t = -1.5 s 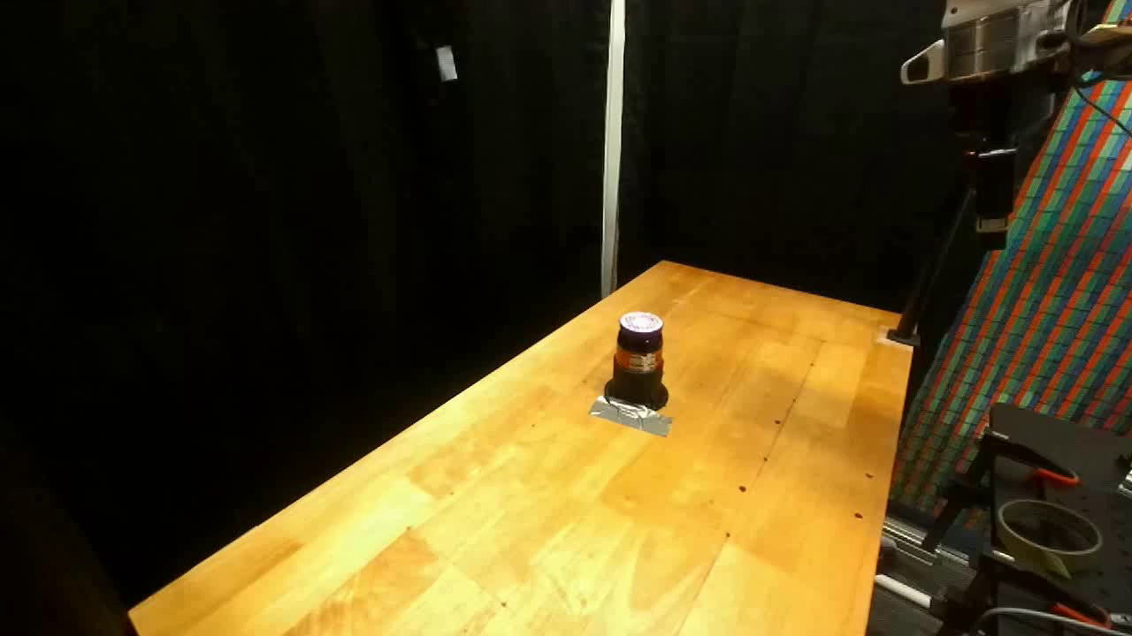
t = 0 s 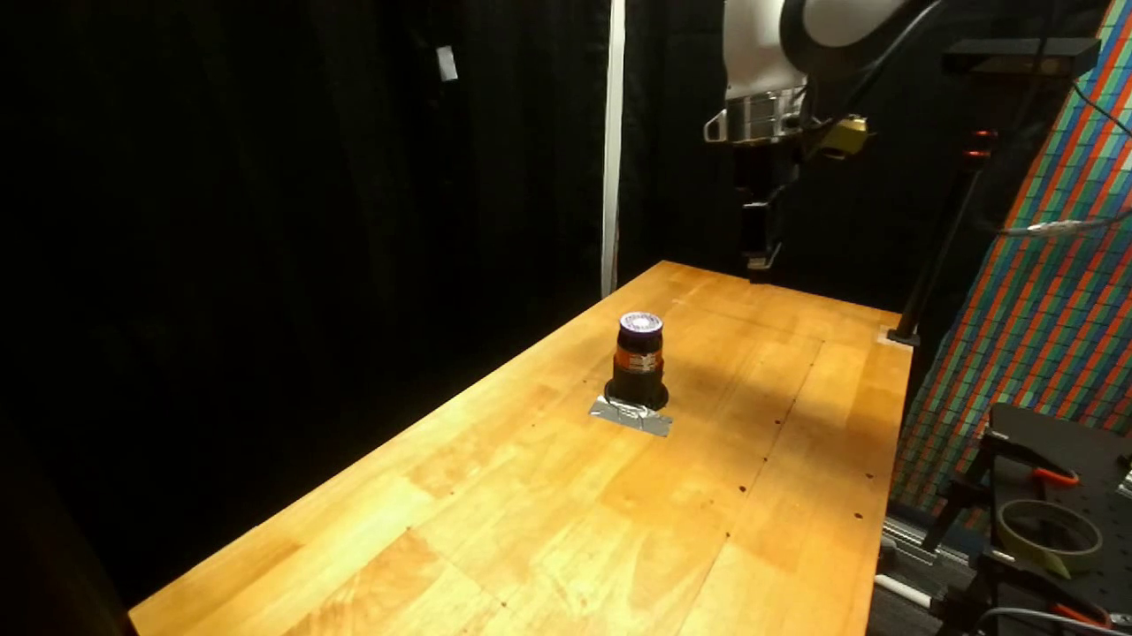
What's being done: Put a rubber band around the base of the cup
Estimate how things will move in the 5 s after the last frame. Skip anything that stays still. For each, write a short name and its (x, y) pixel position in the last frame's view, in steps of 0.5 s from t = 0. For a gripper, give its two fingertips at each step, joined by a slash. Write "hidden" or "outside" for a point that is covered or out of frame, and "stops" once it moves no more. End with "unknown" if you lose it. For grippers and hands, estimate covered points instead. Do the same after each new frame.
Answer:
rubber band: (757, 263) (668, 286) (626, 305) (622, 316) (636, 325) (649, 335) (649, 340) (645, 345) stops
gripper: (771, 260)/(761, 281) (679, 290)/(664, 311) (632, 304)/(617, 326) (632, 320)/(618, 341) (650, 330)/(636, 352) (676, 331)/(665, 355) (684, 326)/(674, 351) (668, 334)/(662, 365) (673, 345)/(669, 369) (714, 344)/(713, 349) (726, 355)/(725, 361)

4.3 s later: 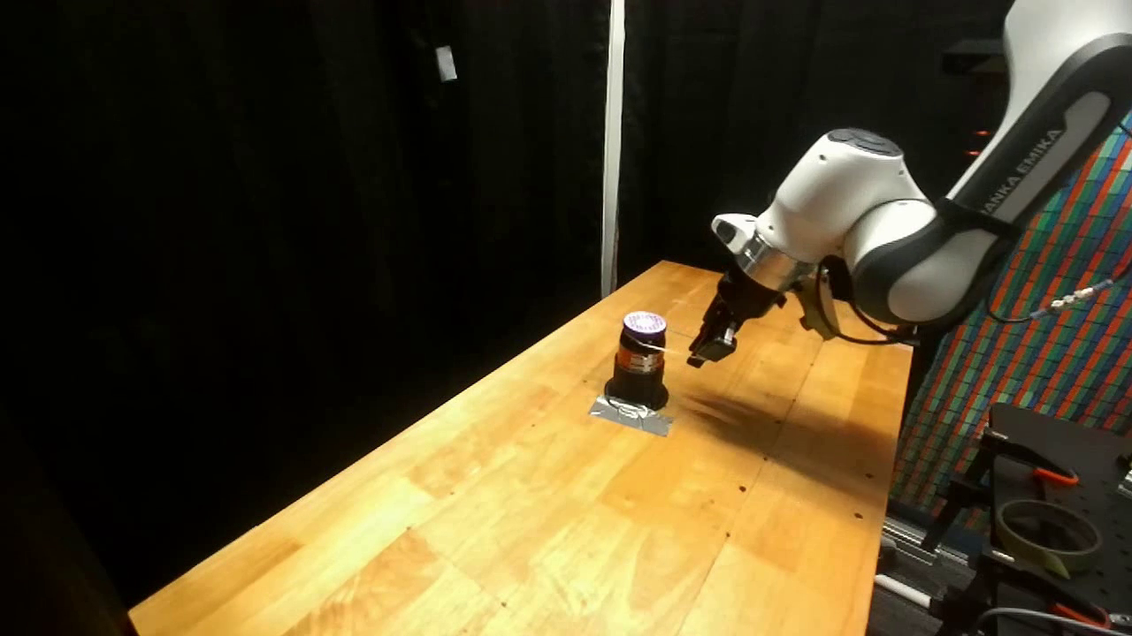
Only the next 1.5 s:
gripper: (693, 352)/(691, 366) (726, 333)/(724, 339) (724, 366)/(722, 374) (685, 310)/(681, 318)

